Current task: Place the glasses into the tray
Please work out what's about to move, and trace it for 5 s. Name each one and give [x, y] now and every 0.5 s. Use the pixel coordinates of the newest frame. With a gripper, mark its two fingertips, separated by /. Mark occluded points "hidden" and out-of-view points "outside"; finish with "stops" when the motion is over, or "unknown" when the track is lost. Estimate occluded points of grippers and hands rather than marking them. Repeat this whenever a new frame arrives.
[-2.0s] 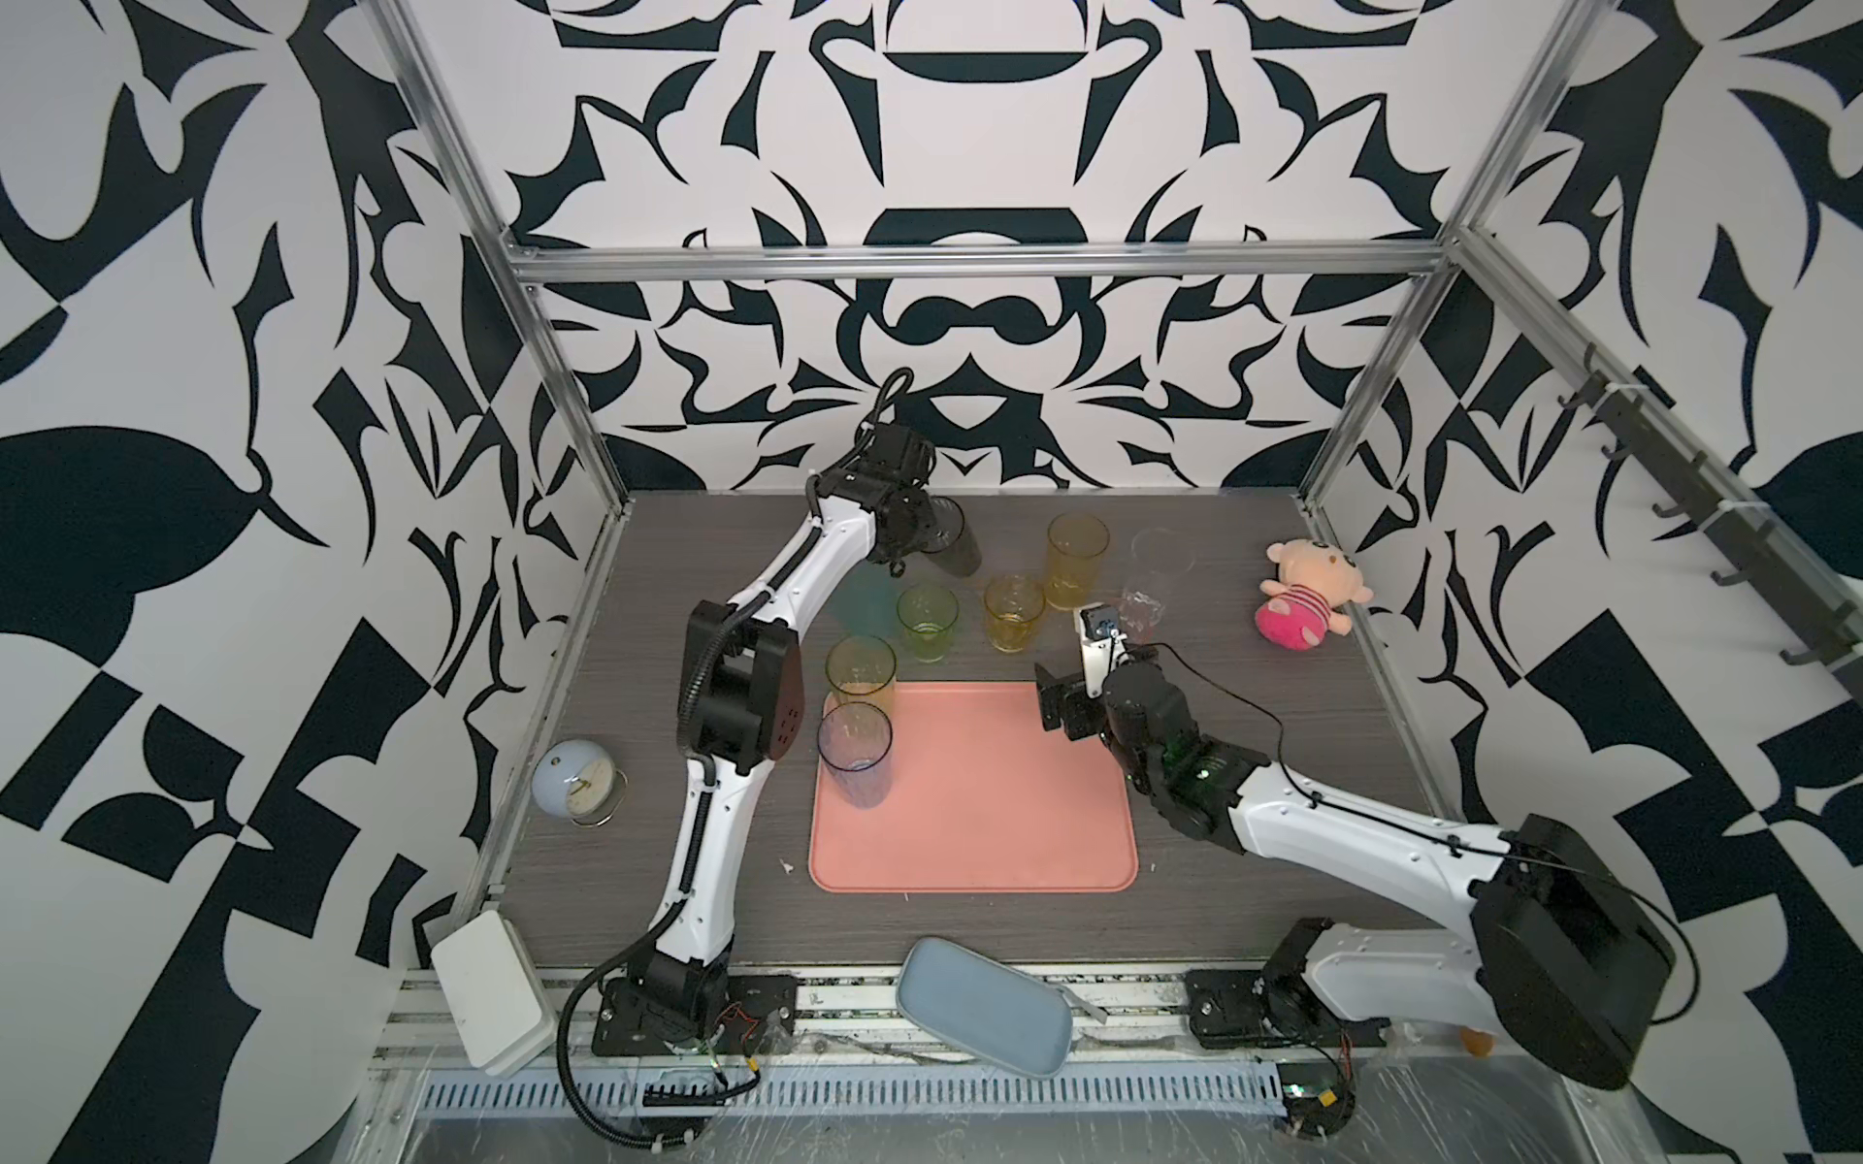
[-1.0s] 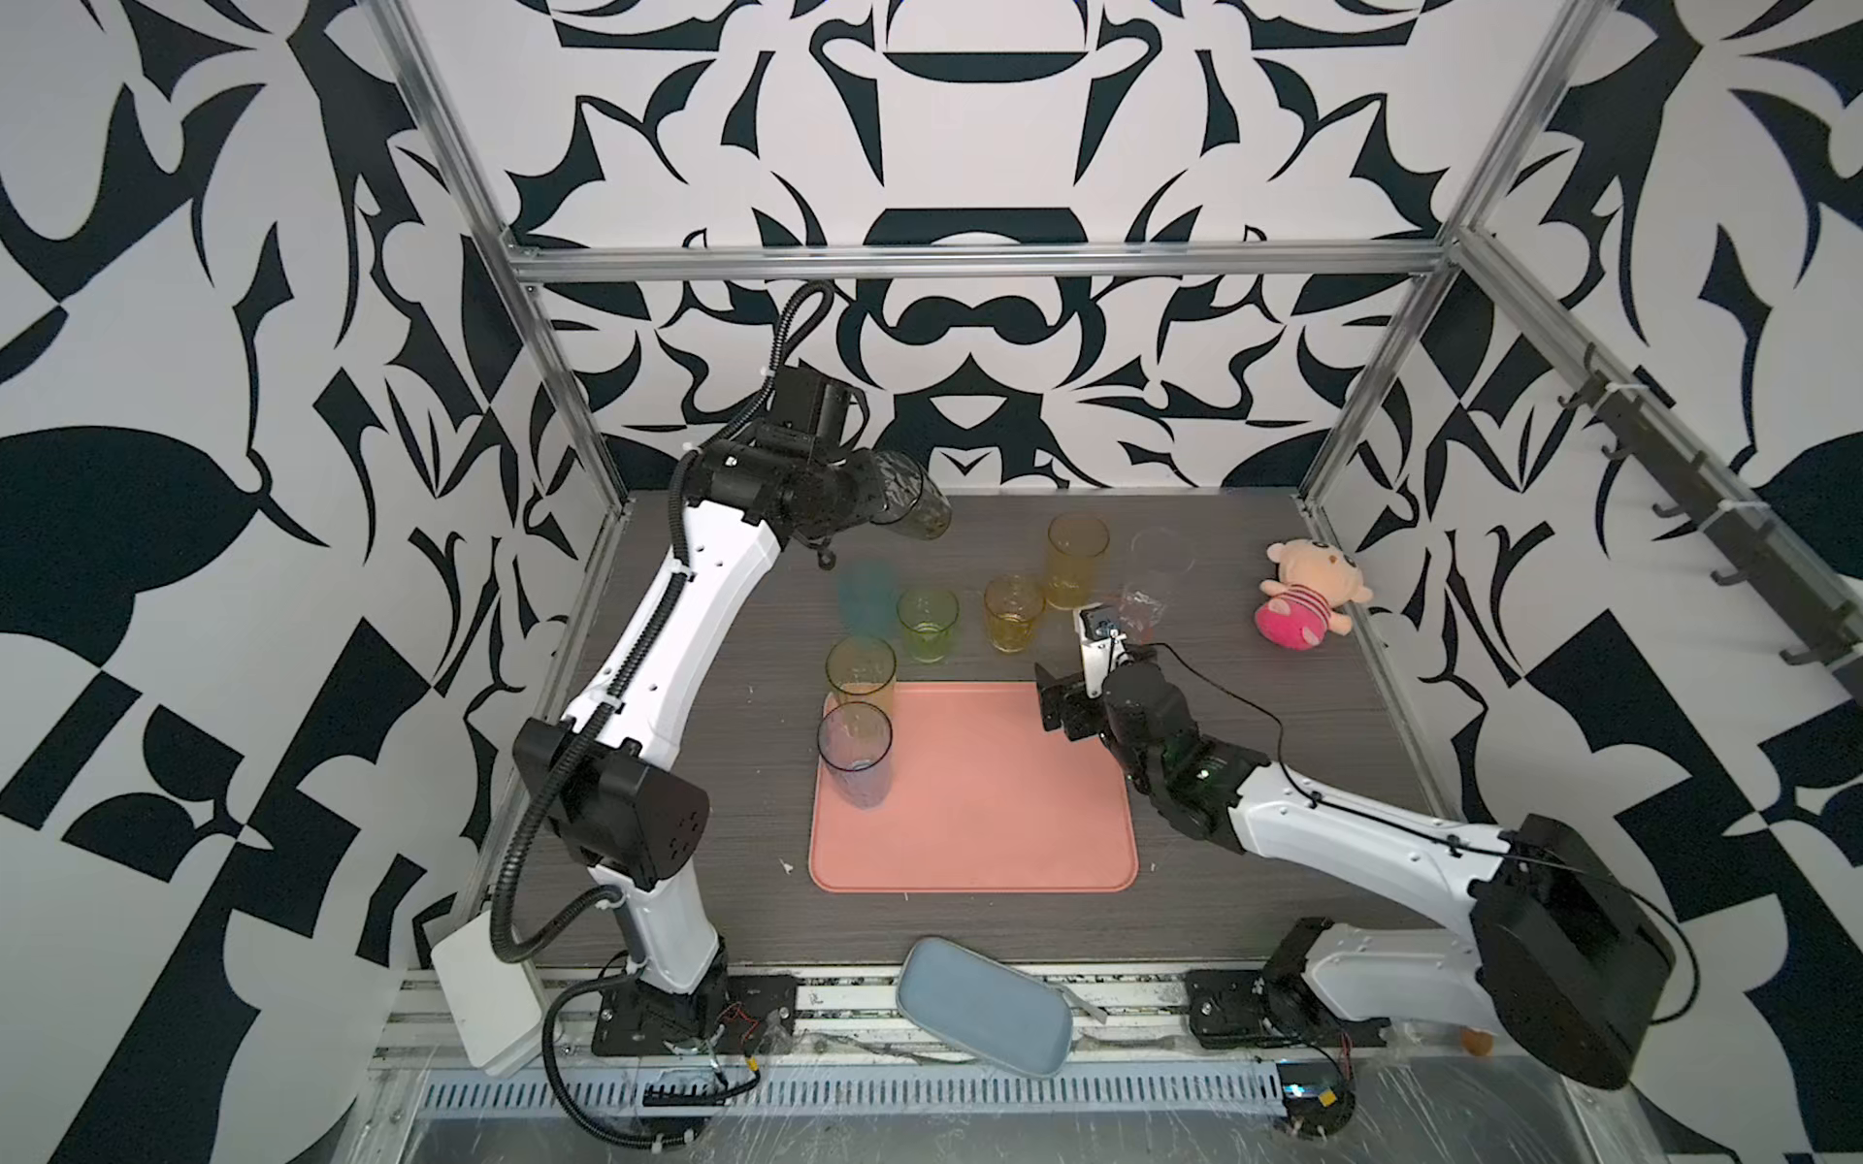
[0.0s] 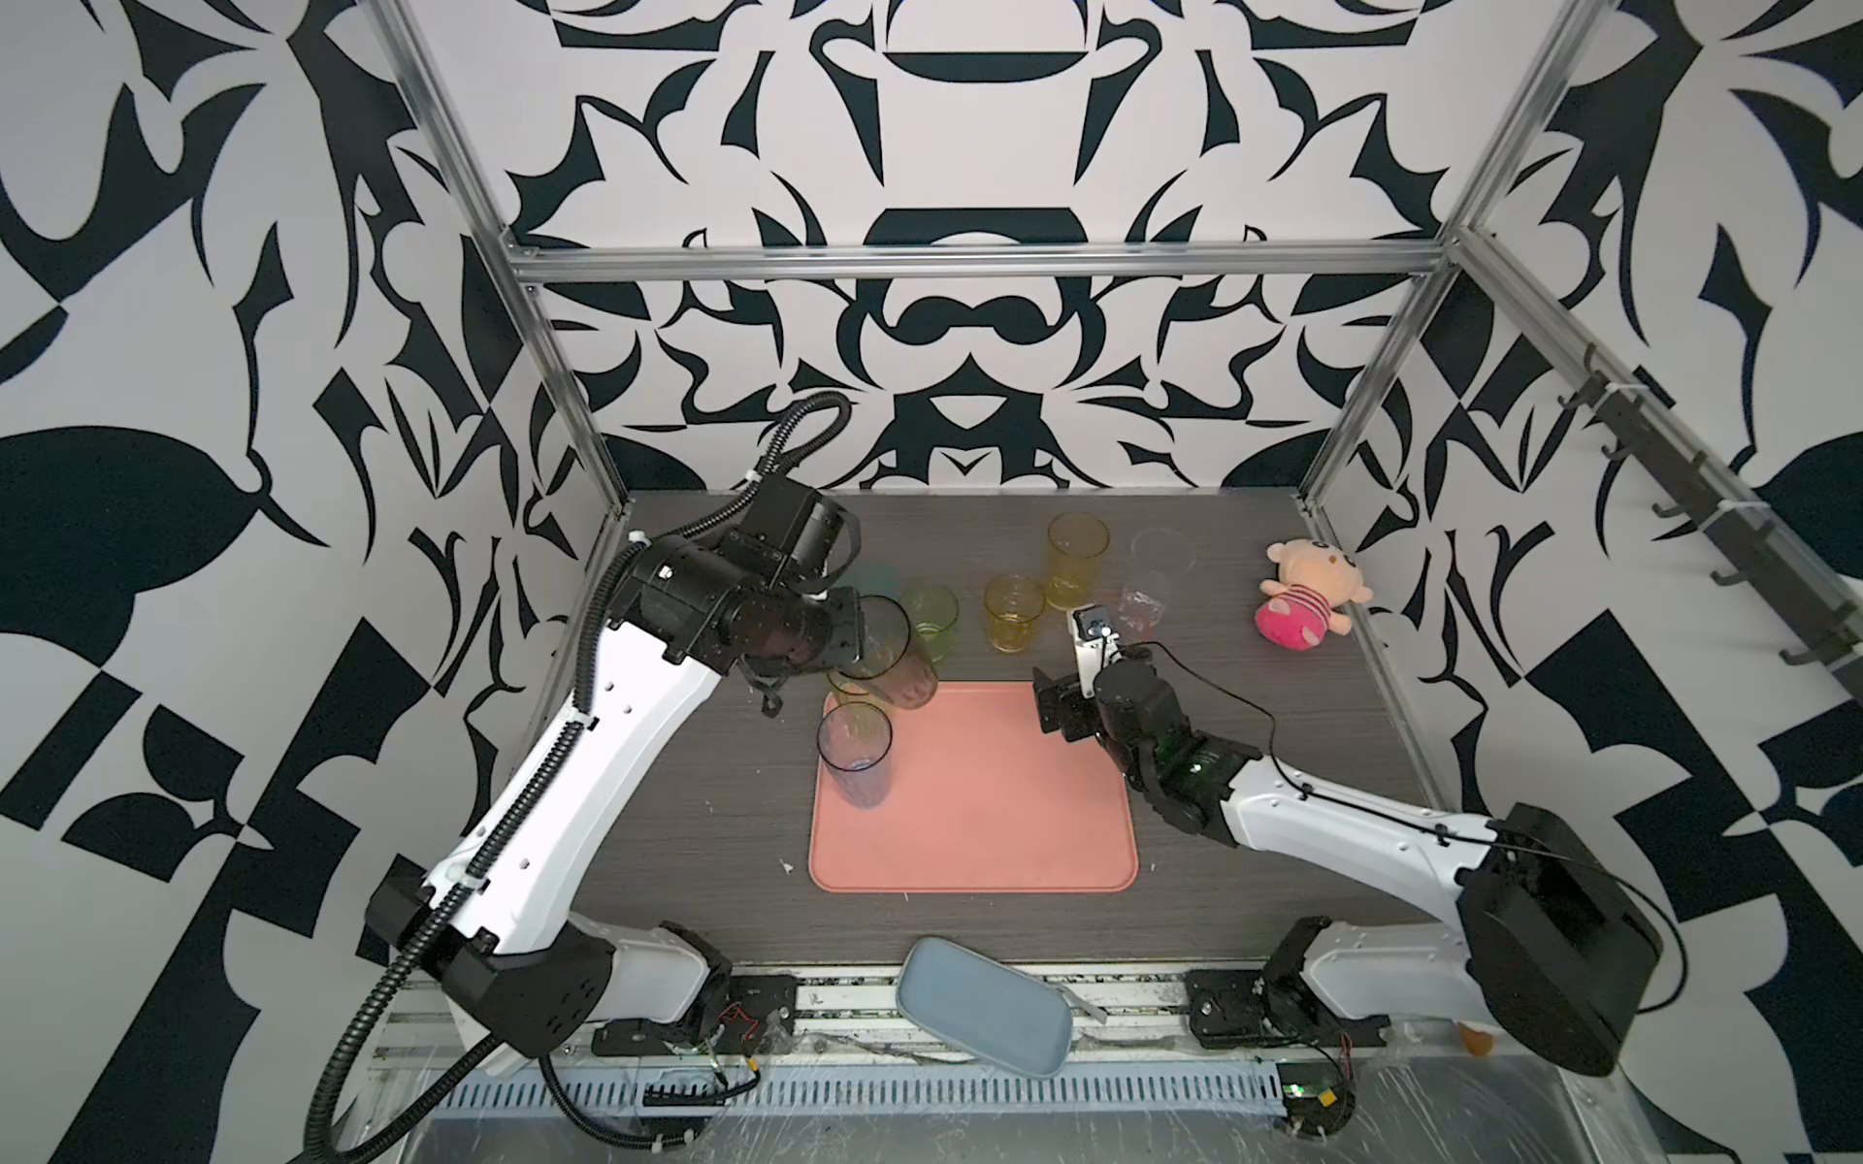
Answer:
dark smoky glass: [885, 649] [899, 771] [882, 818] [865, 826] stops
robot's left gripper: [839, 646]/[846, 645] [854, 759]/[861, 759] [839, 804]/[847, 804] [821, 813]/[829, 813] [809, 831]/[817, 830] [811, 825]/[819, 825] [812, 831]/[819, 830] [814, 830]/[830, 827] [801, 814]/[848, 808] [791, 772]/[856, 766] [724, 735]/[815, 723]

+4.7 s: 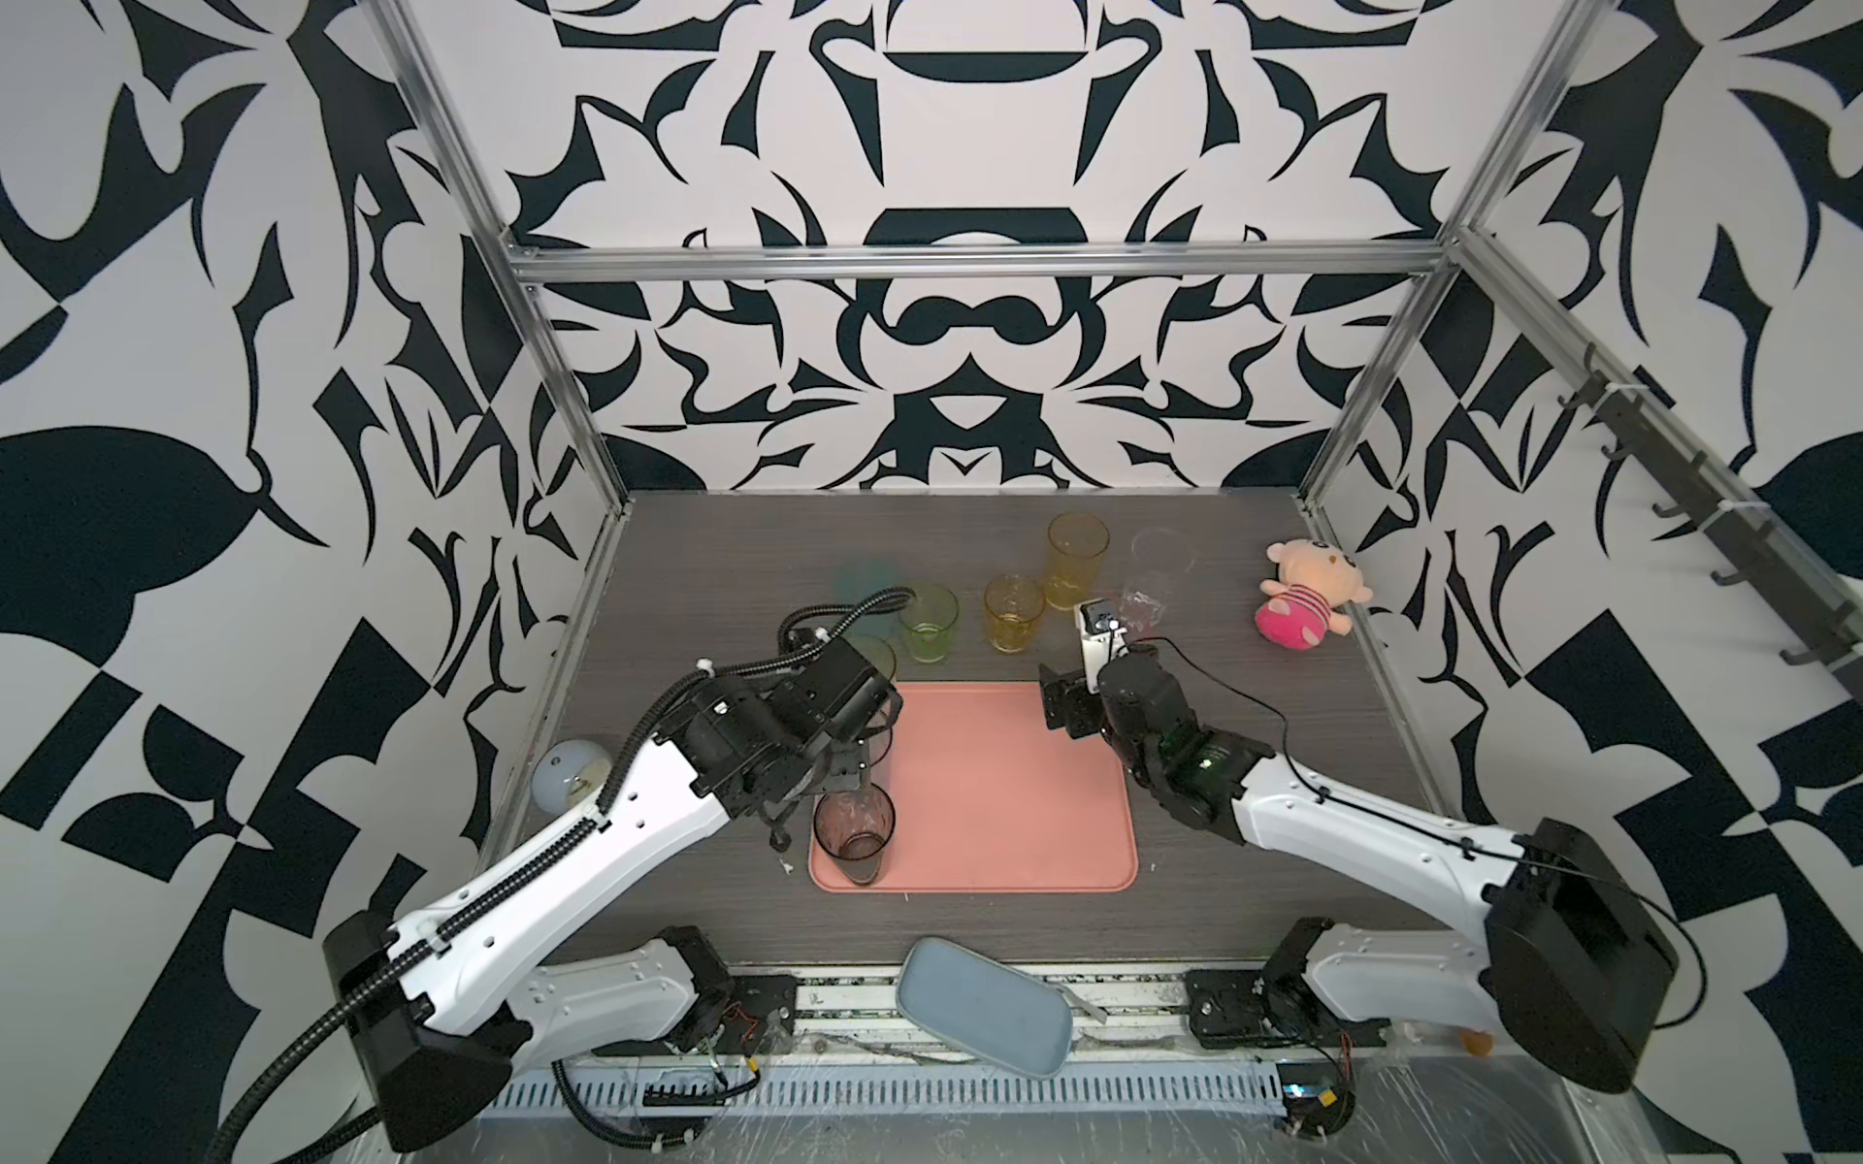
robot's left gripper: [781, 756]/[849, 750] [703, 736]/[796, 726] [695, 726]/[789, 719] [686, 727]/[781, 716] stops
robot's right gripper: [1041, 667]/[1109, 649] [1062, 629]/[1138, 625] [1089, 575]/[1168, 586] [1085, 536]/[1159, 556] [1083, 511]/[1149, 541] [1070, 531]/[1127, 561] [1078, 531]/[1128, 561] [1077, 535]/[1122, 563] [1079, 546]/[1112, 566] [1085, 547]/[1100, 557] [1097, 554]/[1098, 555]

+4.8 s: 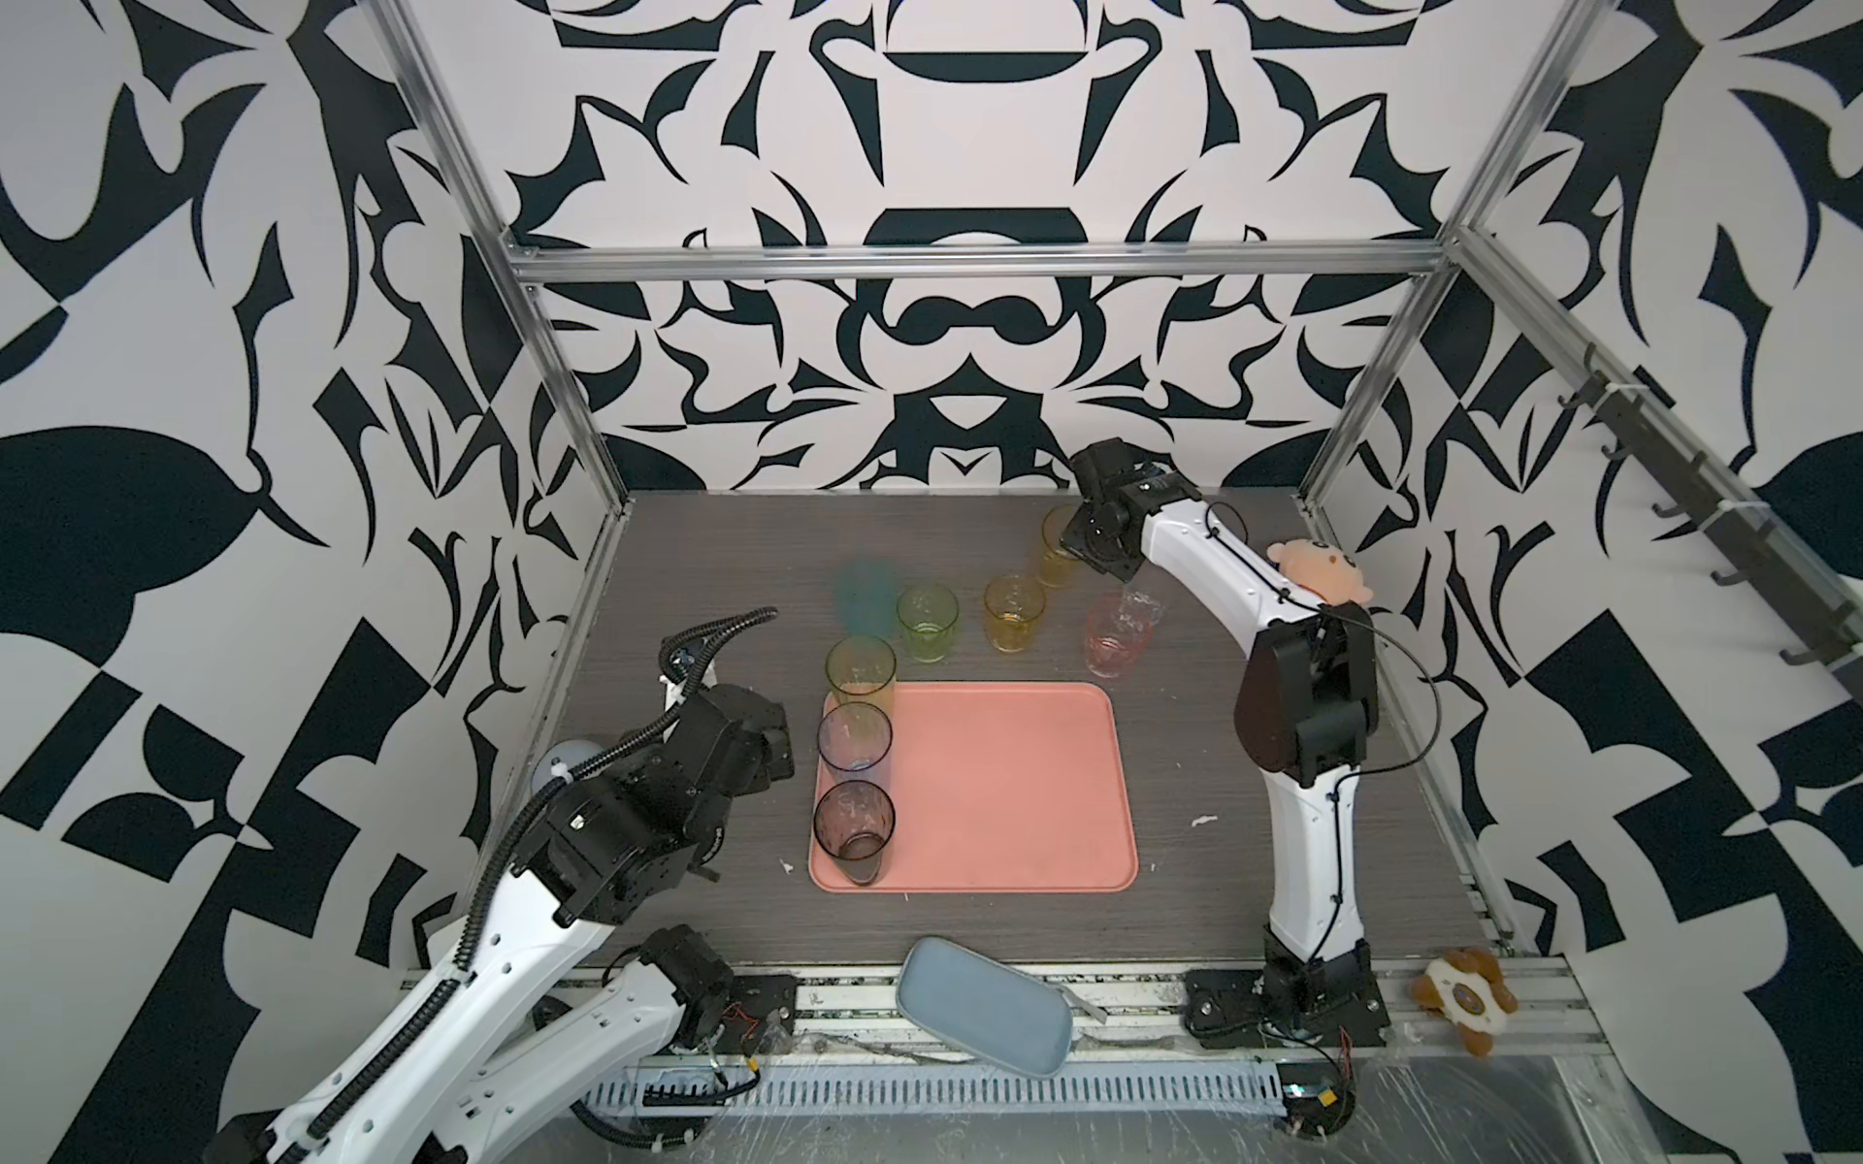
tall amber glass: [1062, 547] [1050, 542] [1037, 538] [1013, 569] [991, 627] [983, 657] [974, 676] stops
robot's right gripper: [1093, 552]/[1094, 553] [1096, 553]/[1097, 553] [1082, 516]/[1084, 517] [1049, 553]/[1050, 553] [1028, 613]/[1029, 613] [1019, 638]/[1020, 638] [1006, 662]/[1007, 662] [1003, 666]/[1008, 666] [990, 670]/[1017, 665] [984, 650]/[1019, 643] [964, 594]/[997, 587]

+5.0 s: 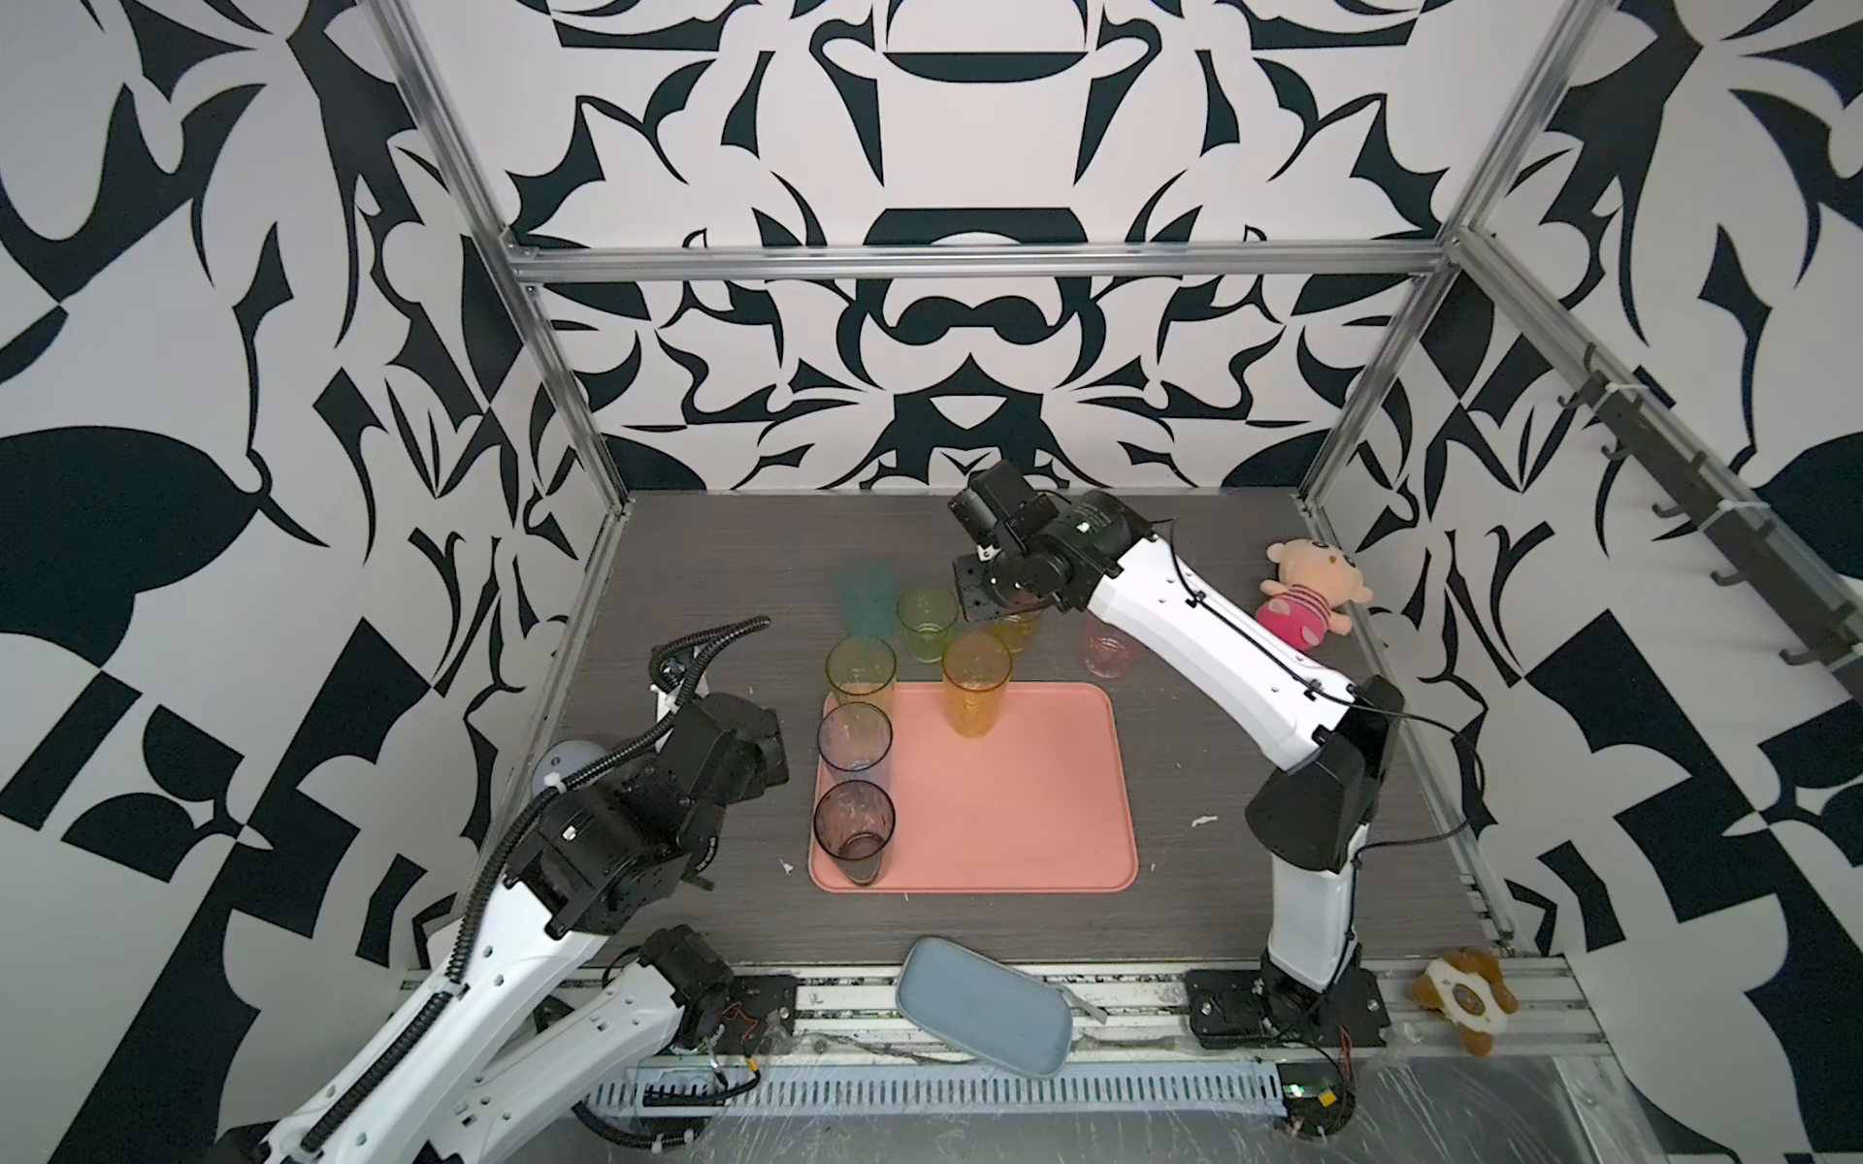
frosted teal glass: [867, 599] [867, 599] [867, 599] [867, 599] [867, 599] [867, 599] [866, 599] [861, 596] [857, 594] [856, 585] [862, 554]
robot's right gripper: [966, 597]/[999, 590] [925, 584]/[956, 577] [890, 574]/[921, 567] [872, 572]/[905, 564] [875, 562]/[911, 555] [872, 569]/[906, 563] [872, 572]/[894, 569] [872, 576]/[891, 573] [883, 577]/[884, 577] [883, 577]/[884, 577] [890, 529]/[891, 529]

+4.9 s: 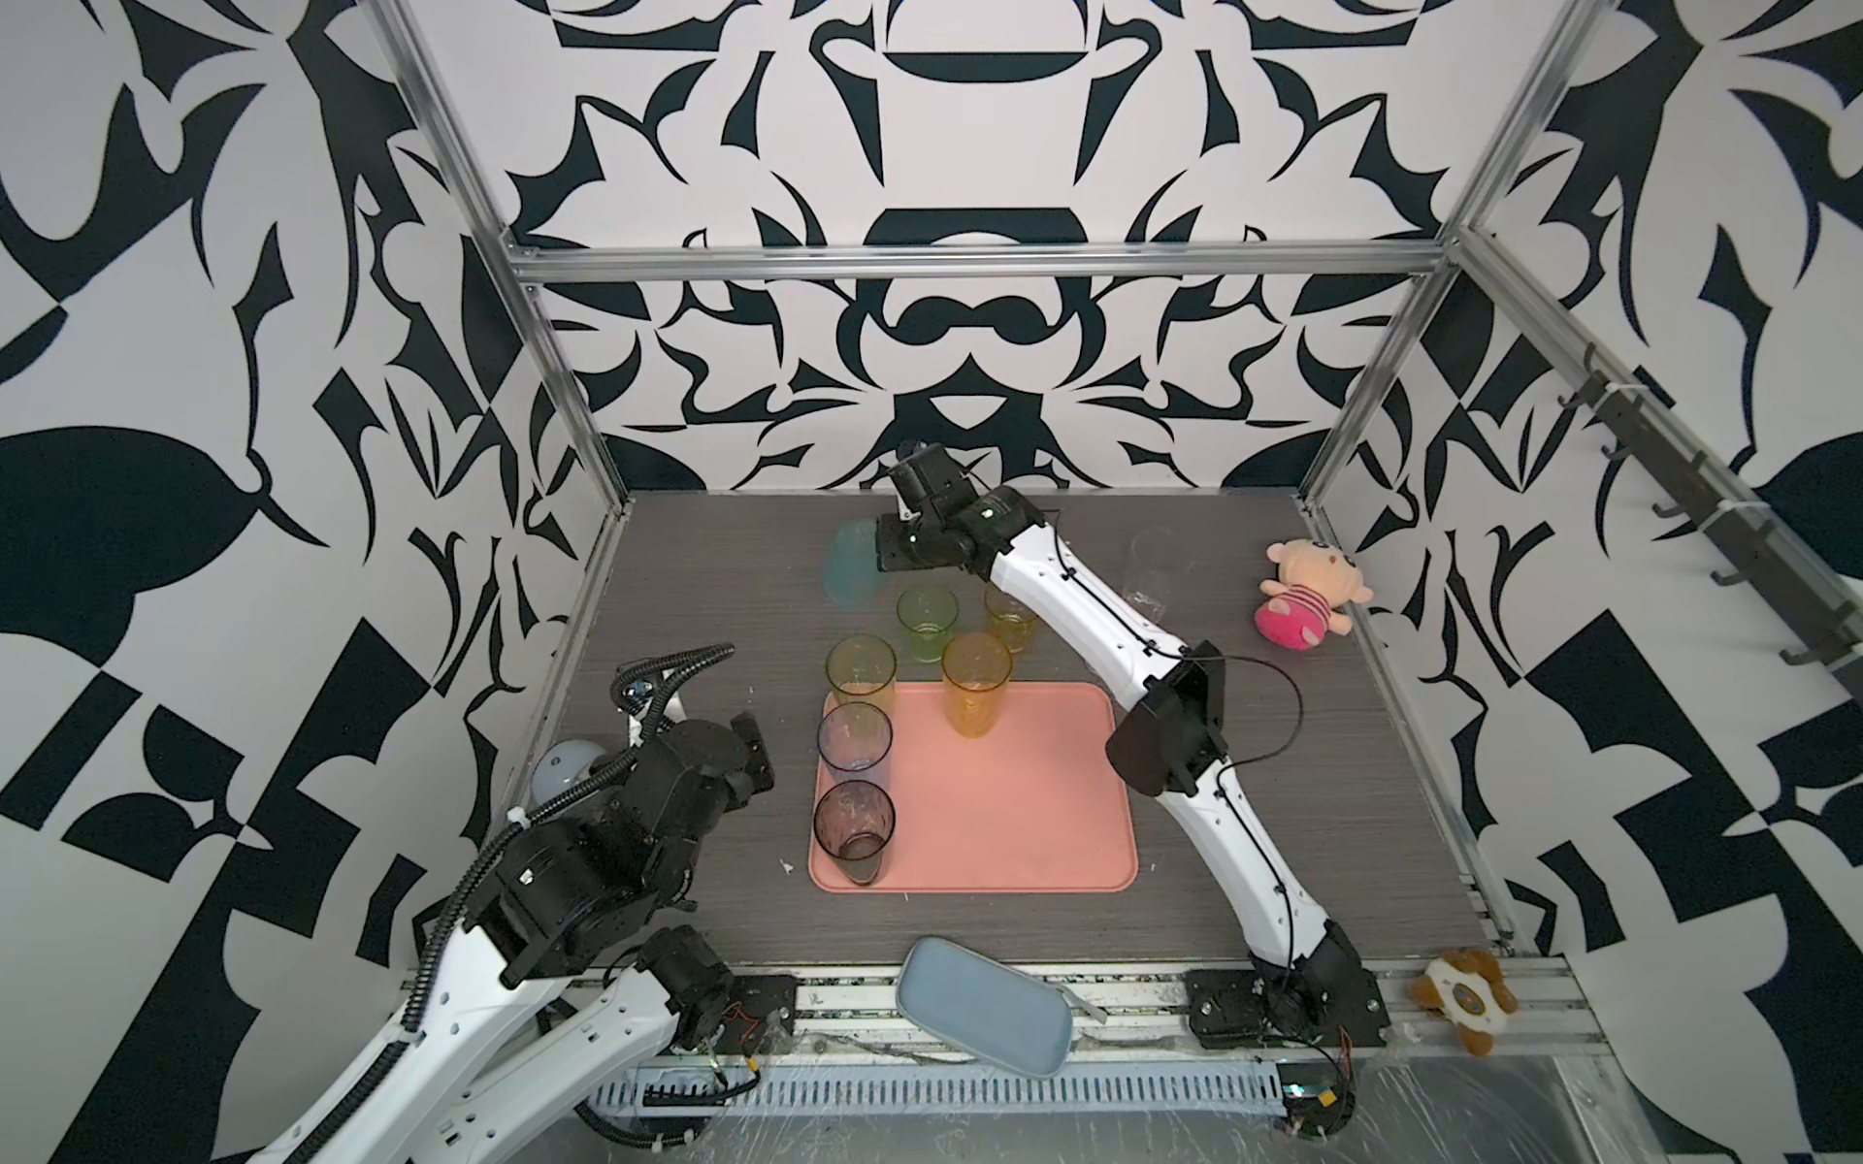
frosted teal glass: [856, 565] [885, 512] [949, 527] [1014, 563] [1080, 614] [1083, 688] [1051, 742] [1015, 762] [989, 767] stops
robot's right gripper: [886, 546]/[887, 546] [920, 497]/[922, 497] [985, 499]/[986, 499] [1071, 543]/[1072, 543] [1124, 601]/[1125, 600] [1132, 679]/[1134, 679] [1084, 726]/[1085, 725] [1046, 747]/[1047, 747] [1023, 746]/[1023, 745] [1007, 746]/[1025, 739] [998, 735]/[1026, 725]

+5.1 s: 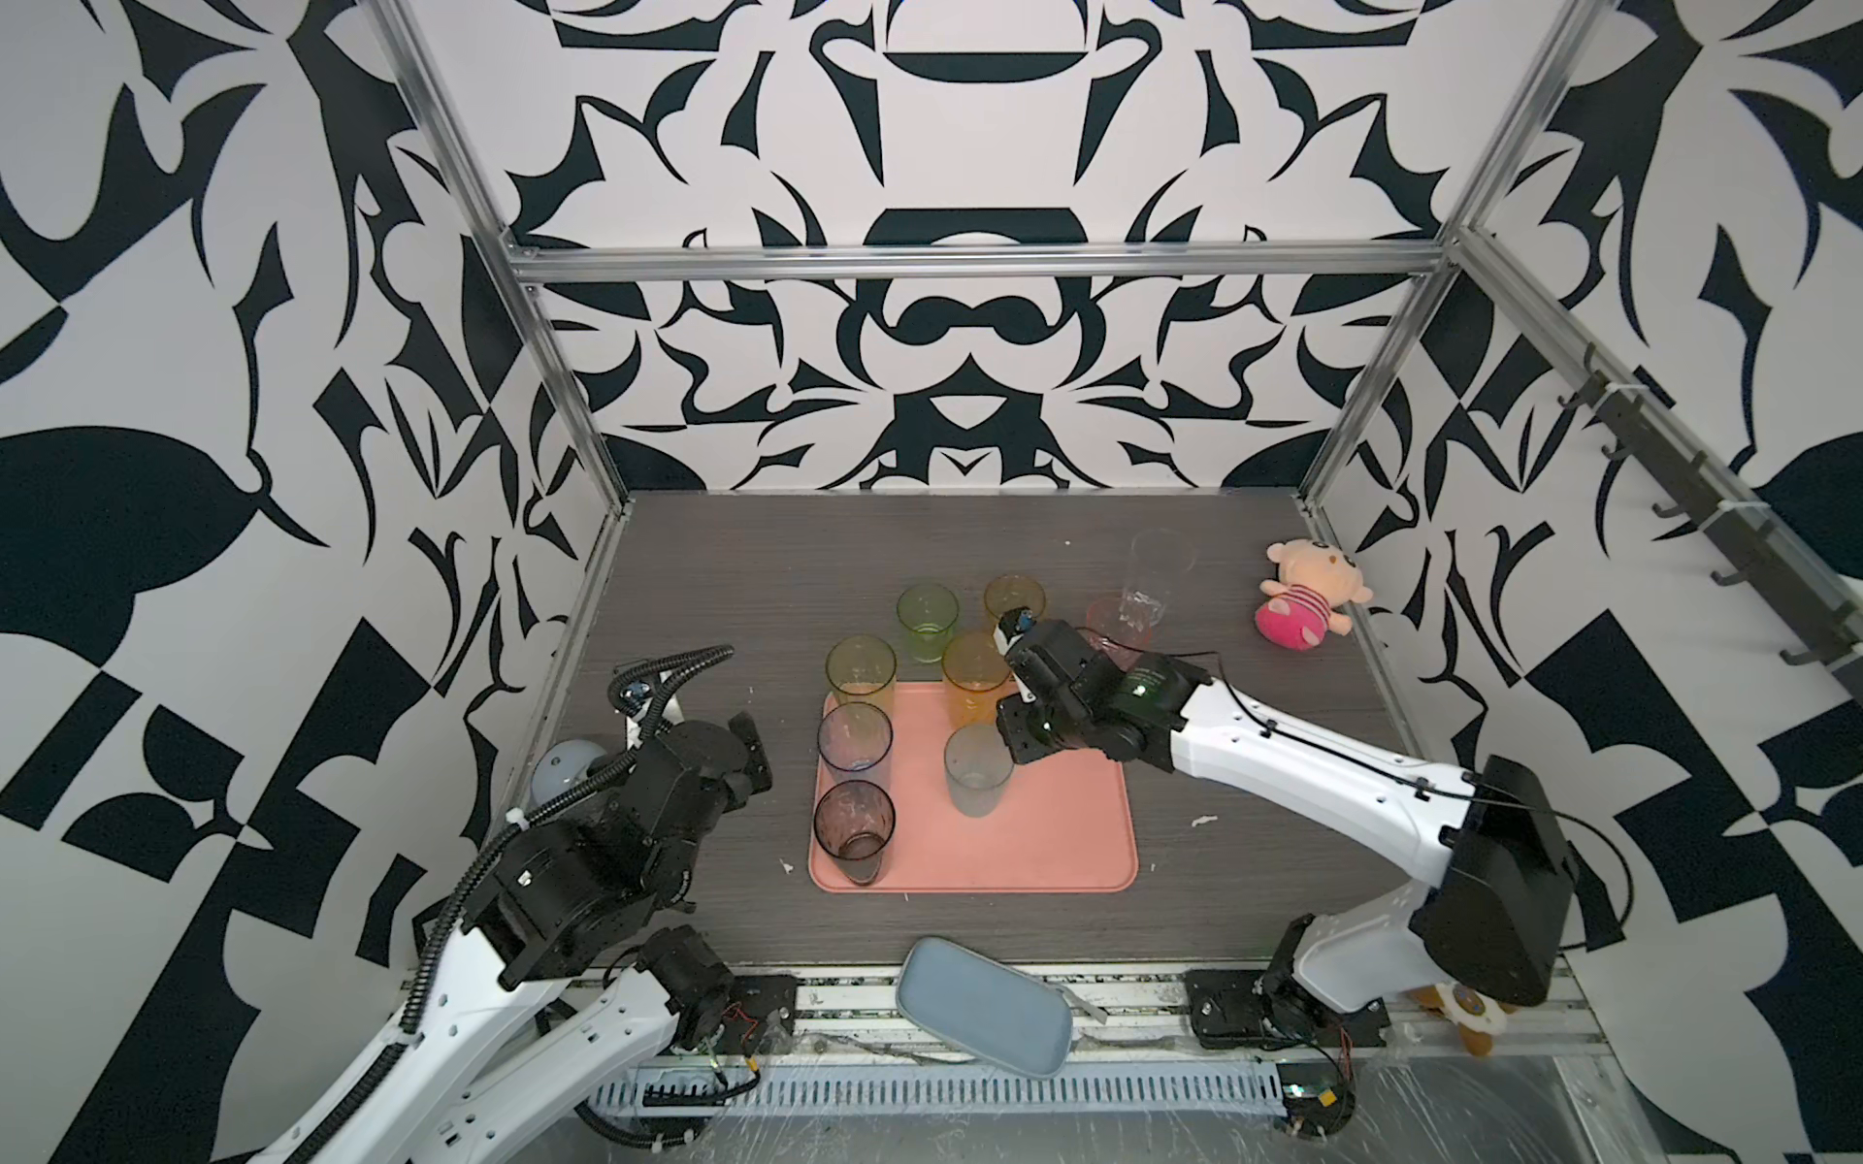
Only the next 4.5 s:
robot's right gripper: [999, 727]/[1026, 717] [1012, 663]/[1041, 652] [1067, 589]/[1101, 583] [1144, 542]/[1196, 549] [1184, 543]/[1233, 561] [1179, 558]/[1214, 574] [1177, 566]/[1199, 577] [1181, 569]/[1192, 574] [1191, 577]/[1193, 578] [1193, 578]/[1194, 579]

